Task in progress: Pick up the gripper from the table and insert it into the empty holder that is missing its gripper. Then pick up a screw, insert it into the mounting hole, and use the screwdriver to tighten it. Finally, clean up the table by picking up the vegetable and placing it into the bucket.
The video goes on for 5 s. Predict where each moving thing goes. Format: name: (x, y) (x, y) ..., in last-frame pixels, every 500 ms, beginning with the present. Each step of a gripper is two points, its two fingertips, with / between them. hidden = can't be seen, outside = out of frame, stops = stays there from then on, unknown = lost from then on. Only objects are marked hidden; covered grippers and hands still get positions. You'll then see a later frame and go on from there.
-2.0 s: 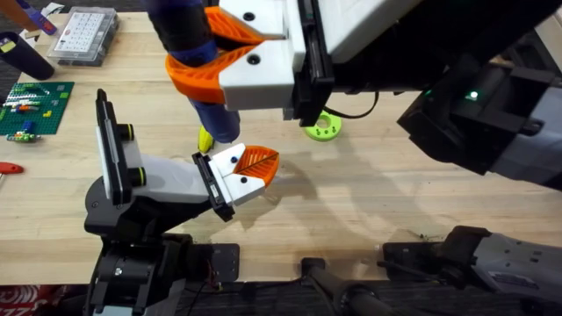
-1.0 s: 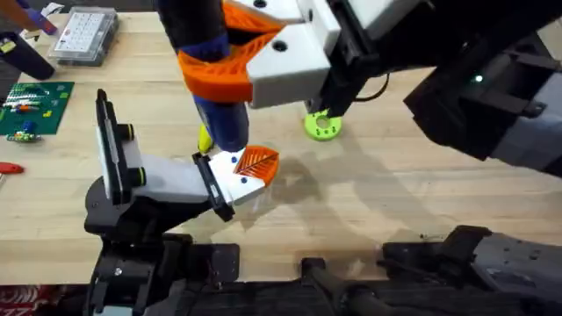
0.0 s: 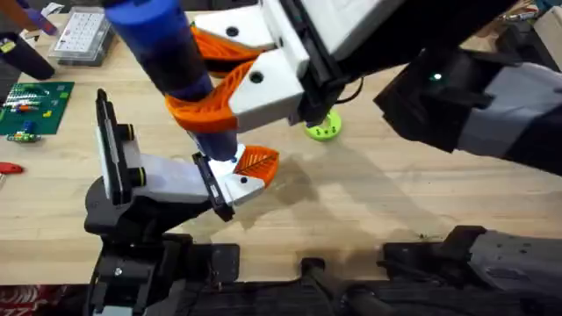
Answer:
blue electric screwdriver: (175, 68) (178, 77) (184, 73) (184, 79) (184, 76) (184, 73) (184, 69) (183, 68) (187, 71) (196, 79) (196, 77)
robot's right gripper: (160, 90)/(159, 85) (166, 99)/(165, 95) (170, 97)/(169, 93) (171, 100)/(170, 96) (170, 97)/(168, 93) (172, 93)/(170, 89) (170, 88)/(169, 84) (169, 85)/(167, 81) (173, 90)/(172, 86) (181, 94)/(180, 90) (180, 90)/(179, 87)

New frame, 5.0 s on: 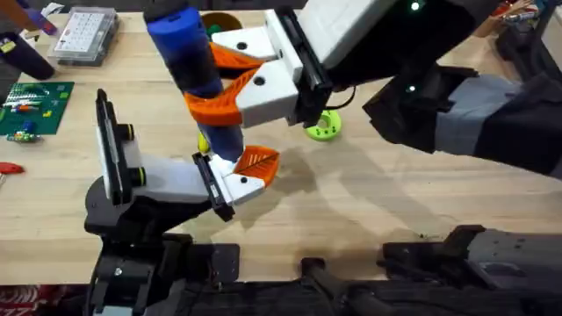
blue electric screwdriver: (196, 77) (195, 74) (194, 74) (196, 77) (195, 75) (194, 72) (183, 41) (172, 10) (166, 1) (230, 21) (325, 54)
robot's right gripper: (180, 90)/(179, 87) (179, 85)/(178, 82) (178, 84)/(178, 80) (181, 86)/(180, 83) (180, 85)/(179, 82) (181, 87)/(181, 83) (181, 88)/(181, 84) (169, 61)/(169, 58) outside (208, 22)/(209, 18) (330, 47)/(331, 45)

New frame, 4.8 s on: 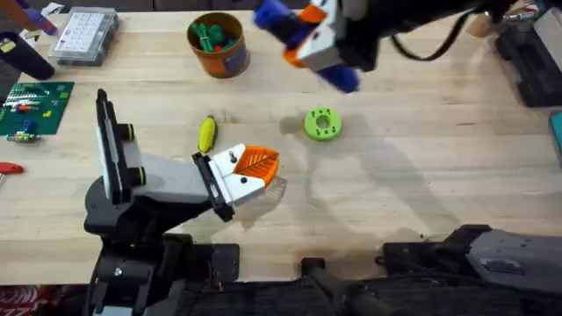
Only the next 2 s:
blue electric screwdriver: (306, 45) (353, 69) (390, 88) stops
robot's right gripper: (291, 44)/(292, 42) (368, 61)/(369, 58) (369, 91)/(370, 90) (374, 91)/(374, 90) (374, 105)/(383, 76)

